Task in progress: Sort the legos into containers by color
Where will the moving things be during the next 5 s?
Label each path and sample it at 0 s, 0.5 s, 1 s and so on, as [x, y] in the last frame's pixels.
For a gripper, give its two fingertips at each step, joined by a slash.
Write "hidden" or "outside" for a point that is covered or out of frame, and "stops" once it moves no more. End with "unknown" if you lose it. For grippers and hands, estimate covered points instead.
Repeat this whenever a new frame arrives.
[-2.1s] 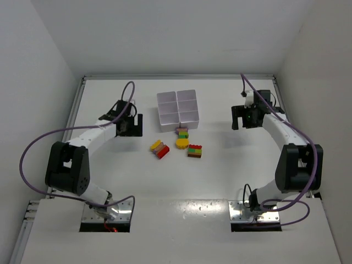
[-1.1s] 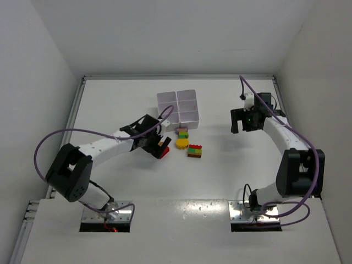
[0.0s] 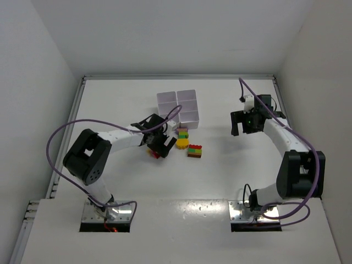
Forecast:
yellow curved brick: [150, 150] [149, 150] [146, 133] [144, 108] [143, 110] [141, 111] [140, 114] [138, 113] [139, 108] [142, 102] [139, 103]
purple rounded brick: [152, 152] [151, 153] [150, 135] [148, 108] [147, 108] [145, 110] [145, 113] [143, 112] [143, 106] [146, 101] [144, 101]
brown flat plate: [155, 153] [154, 155] [153, 136] [152, 107] [150, 107] [148, 108] [147, 111] [145, 110] [147, 104] [150, 98] [147, 98]
red brick: [158, 153] [157, 156] [157, 137] [155, 106] [153, 106] [151, 108] [150, 110] [148, 109] [149, 103] [153, 96] [150, 96]
robot's left gripper: [154, 145]/[167, 155] [154, 145]/[165, 154] [152, 128]/[165, 134] [142, 102]/[155, 96] [146, 107]/[156, 98] [142, 108]/[152, 99] [141, 111]/[152, 103] [139, 109]/[150, 101] [121, 104]/[129, 95] [134, 117]/[137, 115] [140, 106]/[141, 107]
robot's right gripper: [232, 133]/[250, 130] [232, 133]/[250, 130] [214, 122]/[230, 121] [181, 110]/[197, 108] [151, 106]/[166, 103] [145, 110]/[156, 107] [143, 111]/[153, 111] [144, 111]/[148, 111] [151, 106]/[153, 106] [146, 98]/[149, 99] [144, 99]/[146, 101]

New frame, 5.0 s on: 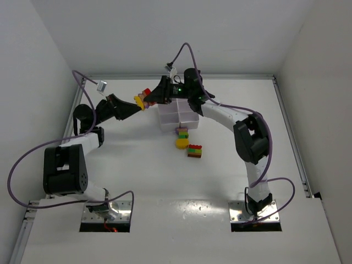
yellow curved brick: [139, 103] [139, 103] [138, 103] [135, 108] [132, 113] [129, 115] [125, 115] [124, 114] [127, 113] [132, 113] [136, 113]
purple rounded brick: [144, 101] [144, 101] [143, 102] [139, 107] [136, 112] [132, 115] [127, 115] [126, 115] [130, 114] [137, 113] [141, 113]
brown flat plate: [147, 98] [147, 98] [148, 98] [154, 106] [160, 114] [164, 124] [167, 137] [171, 146] [173, 150] [175, 153] [175, 154]
red brick: [150, 96] [150, 96] [151, 96] [156, 104] [163, 113] [167, 123] [169, 136] [172, 147] [175, 153] [176, 156] [177, 158]
robot's left gripper: [140, 106]/[141, 107] [141, 105]/[141, 104] [140, 105]/[140, 105] [130, 104]/[133, 104] [125, 116]/[129, 115] [128, 117]/[132, 116] [122, 118]/[127, 116] [121, 116]/[126, 115] [125, 115]/[130, 114] [132, 115]/[134, 114] [136, 116]/[137, 117]
robot's right gripper: [144, 99]/[146, 101] [144, 99]/[146, 101] [146, 98]/[148, 100] [162, 91]/[164, 93] [165, 100]/[168, 100] [169, 147]/[170, 143] [170, 146]/[171, 141] [170, 152]/[171, 146] [174, 160]/[177, 143] [153, 129]/[159, 116] [145, 118]/[151, 117]

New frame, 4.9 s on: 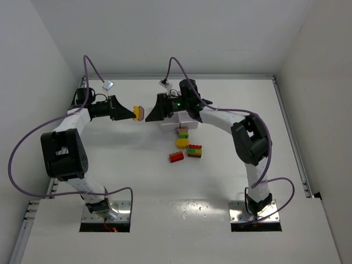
yellow curved brick: [136, 113] [138, 115] [140, 116] [139, 114] [139, 104] [124, 96] [122, 112] [123, 116] [125, 123] stops
purple rounded brick: [141, 113] [143, 116] [145, 118] [157, 116] [179, 107] [212, 98] [226, 112] [227, 116] [229, 122] hidden hidden
robot's left gripper: [136, 115]/[136, 115] [138, 117]/[138, 118] [140, 119]/[141, 120] [140, 117]/[140, 118] [138, 107]/[140, 108] [120, 98]/[125, 97] [120, 113]/[125, 112] [121, 117]/[127, 117] [119, 125]/[132, 124] [124, 119]/[139, 120] [163, 141]/[167, 152]
robot's right gripper: [146, 119]/[152, 117] [143, 113]/[148, 113] [145, 116]/[147, 116] [151, 117]/[152, 116] [184, 102]/[186, 100] [214, 95]/[219, 94] [226, 111]/[231, 110] [226, 114]/[230, 113] [223, 121]/[234, 119] [218, 116]/[232, 111] [212, 139]/[222, 131]

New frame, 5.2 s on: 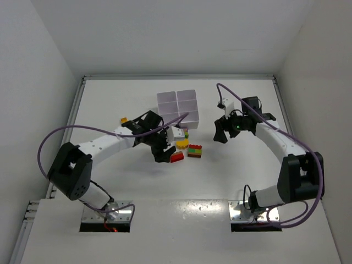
brown flat plate: [175, 154] [175, 154] hidden hidden hidden hidden hidden hidden [192, 117] [193, 126] [189, 129]
red brick: [177, 158] [177, 158] [179, 157] [181, 140] [185, 119] [190, 117] [191, 118] [191, 118] [192, 121] [193, 130] [190, 133]
robot's left gripper: [167, 149]/[170, 161] [171, 154]/[173, 165] [175, 157]/[176, 163] [173, 143]/[177, 149] [180, 117]/[186, 121] [185, 121]/[191, 125] [186, 121]/[191, 126] [172, 111]/[182, 117] [181, 118]/[184, 122] [185, 122]/[185, 125] [192, 124]/[192, 129]
robot's right gripper: [214, 139]/[224, 130] [218, 139]/[229, 130] [219, 136]/[231, 131] [211, 127]/[220, 128] [199, 121]/[205, 123] [192, 114]/[197, 115] [189, 117]/[191, 117] [192, 118]/[194, 118] [194, 123]/[196, 123] [197, 134]/[198, 133] [193, 137]/[194, 135]

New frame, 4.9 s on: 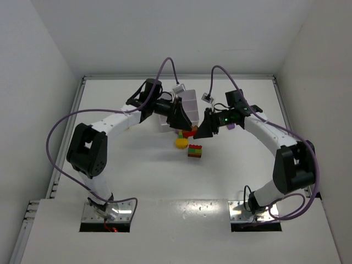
brown flat plate: [190, 129] [187, 127] [187, 128] [186, 129] [183, 121] [160, 119] [132, 137] [124, 147] [121, 149] [121, 152] [122, 156]
red brick: [190, 133] [187, 131] [187, 132] [186, 132] [188, 133] [205, 139] [230, 141] [234, 141] [235, 143] stops
robot's left gripper: [192, 125]/[192, 129] [194, 126]/[194, 129] [195, 125]/[194, 128] [195, 125]/[194, 127] [189, 112]/[189, 114] [168, 108]/[170, 110] [133, 133]/[139, 136] [124, 145]/[129, 147] [121, 148]/[126, 150] [122, 148]/[129, 150] [128, 130]/[137, 135]
robot's right gripper: [193, 137]/[194, 134] [191, 134]/[192, 131] [190, 135]/[191, 132] [190, 136]/[191, 133] [191, 138]/[192, 135] [207, 140]/[210, 137] [232, 145]/[237, 142] [236, 145]/[240, 143] [237, 147]/[241, 144] [236, 151]/[245, 146] [233, 142]/[245, 133]

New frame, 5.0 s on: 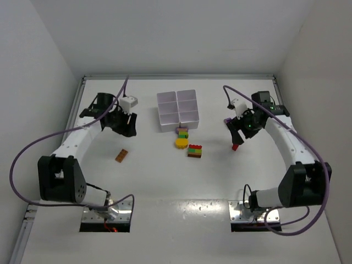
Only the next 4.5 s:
red, green and brown brick stack: [195, 151] [195, 151] [195, 151] [195, 151] [195, 151] [194, 147] [189, 134] [179, 122] [178, 121] [177, 119]
robot's left gripper: [128, 130]/[137, 134] [152, 127]/[158, 133] [151, 122]/[158, 128] [149, 122]/[156, 127] [148, 120]/[156, 126] [149, 122]/[155, 125] [160, 123]/[165, 124] [168, 119]/[172, 120] [170, 119]/[174, 120] [174, 120]/[176, 121]
robot's right gripper: [233, 142]/[245, 133] [213, 146]/[221, 134] [200, 154]/[206, 138] [197, 155]/[201, 140] [196, 160]/[200, 144] [199, 158]/[201, 149] [188, 137]/[191, 127] [179, 127]/[184, 117] [178, 128]/[183, 117] [176, 126]/[181, 116]

